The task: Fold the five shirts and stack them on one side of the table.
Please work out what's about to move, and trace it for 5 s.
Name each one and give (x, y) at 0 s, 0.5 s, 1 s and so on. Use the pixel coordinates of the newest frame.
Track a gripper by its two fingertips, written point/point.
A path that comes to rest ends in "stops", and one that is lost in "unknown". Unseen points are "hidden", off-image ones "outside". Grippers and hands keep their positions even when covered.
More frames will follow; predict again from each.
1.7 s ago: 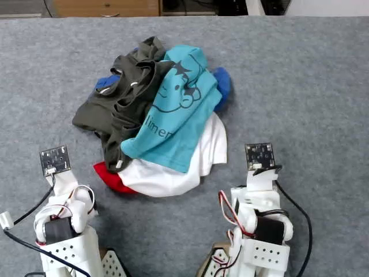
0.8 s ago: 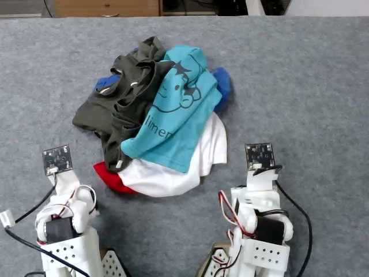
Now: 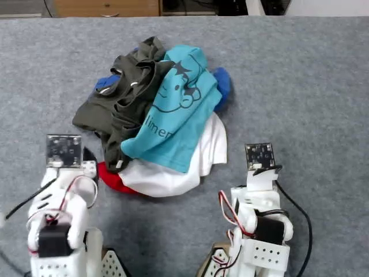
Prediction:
dark olive shirt: (123, 103) (123, 102) (123, 102) (109, 91) (112, 80) (154, 91) (163, 98) (162, 98) (160, 97) (159, 96) (155, 92)
left gripper: (80, 149)/(85, 147) (99, 120)/(105, 119) (119, 90)/(125, 91) (103, 46)/(110, 48) (130, 18)/(140, 20) (233, 44)/(254, 46) (216, 66)/(250, 67) (136, 74)/(161, 75) (137, 58)/(152, 58) (132, 78)/(153, 81) (118, 48)/(130, 49)

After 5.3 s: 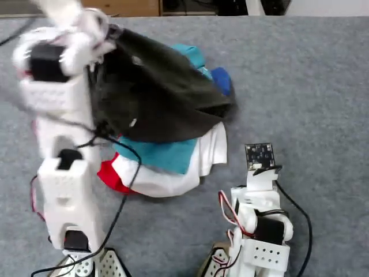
dark olive shirt: (152, 89) (117, 127) (82, 164) (60, 186) stops
turquoise printed shirt: (172, 110) (171, 110) (171, 110) (171, 110) (171, 110) (161, 107) (151, 104) (120, 95) (58, 79) (38, 88) (35, 90)
royal blue shirt: (152, 92) (152, 92) (152, 92) (152, 92) (152, 92) (150, 91) (149, 91) (120, 92) (52, 95) (22, 107) (20, 111)
white shirt: (174, 147) (174, 147) (174, 147) (174, 147) (174, 147) (174, 143) (173, 140) (159, 131) (125, 111) (113, 103) (111, 100)
red shirt: (142, 156) (142, 156) (142, 156) (142, 156) (142, 156) (142, 156) (142, 156) (145, 152) (153, 144) (156, 141) (152, 135)
left gripper: (110, 30)/(116, 30) (79, 67)/(86, 65) (47, 104)/(55, 100) (41, 118)/(59, 114) (70, 99)/(114, 95) (93, 98)/(123, 96) (116, 97)/(132, 97) (102, 85)/(109, 86) (32, 57)/(38, 54) (16, 38)/(48, 29) (74, 42)/(102, 38)

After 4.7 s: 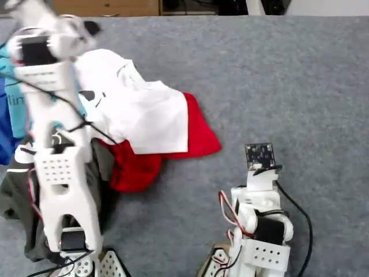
white shirt: (113, 103) (109, 98) (106, 94) (80, 89) (33, 84) (38, 88) stops
red shirt: (156, 141) (150, 131) (144, 121) (108, 98) (45, 66) (54, 75) (56, 76) (59, 77) stops
left gripper: (65, 31)/(99, 25) (80, 49)/(104, 46) (95, 67)/(108, 66) (104, 77)/(111, 78) outside (1, 89)/(10, 85) (5, 101)/(20, 94) (9, 113)/(31, 103) (20, 138)/(45, 126) (35, 170)/(60, 160) (55, 182)/(68, 179)

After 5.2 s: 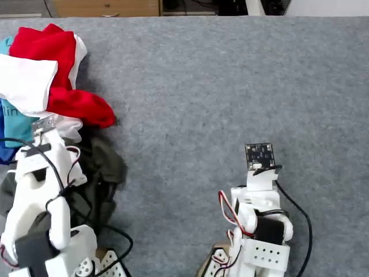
dark olive shirt: (62, 187) (82, 177) (101, 169) (120, 165) (124, 164) (124, 164) (126, 163) (130, 160) (135, 156) (164, 140) (163, 141)
left gripper: (67, 182)/(74, 181) (109, 159)/(116, 159) (138, 136)/(150, 137) (147, 115)/(173, 116) (113, 116)/(143, 117) (93, 153)/(121, 149) (97, 154)/(114, 152) (108, 144)/(116, 143) (123, 132)/(130, 132) (165, 93)/(172, 96) (151, 104)/(173, 111)

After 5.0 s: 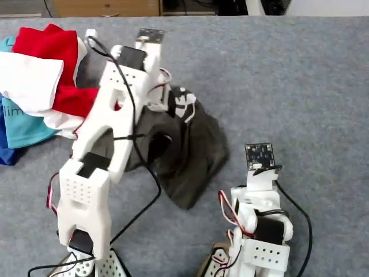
dark olive shirt: (163, 141) (163, 141) (164, 141) (167, 141) (170, 142) (172, 142) (171, 142) (171, 142) (170, 142) (170, 142) (166, 143)
left gripper: (151, 104)/(173, 111) (102, 121)/(130, 119) (100, 141)/(123, 139) (114, 136)/(130, 135) (128, 131)/(138, 132) (133, 132)/(140, 133) (124, 140)/(131, 141) (118, 142)/(125, 143) (117, 132)/(124, 133) (116, 123)/(123, 123) (117, 131)/(126, 131)

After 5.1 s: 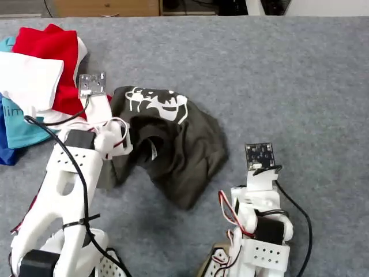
left gripper: (118, 135)/(127, 135) (119, 143)/(134, 144) (119, 141)/(133, 142) (122, 148)/(133, 149) (125, 152)/(133, 153) (126, 143)/(134, 145) (128, 135)/(135, 136) (128, 139)/(135, 140) (125, 141)/(131, 143) (122, 142)/(129, 143) (121, 142)/(128, 143)

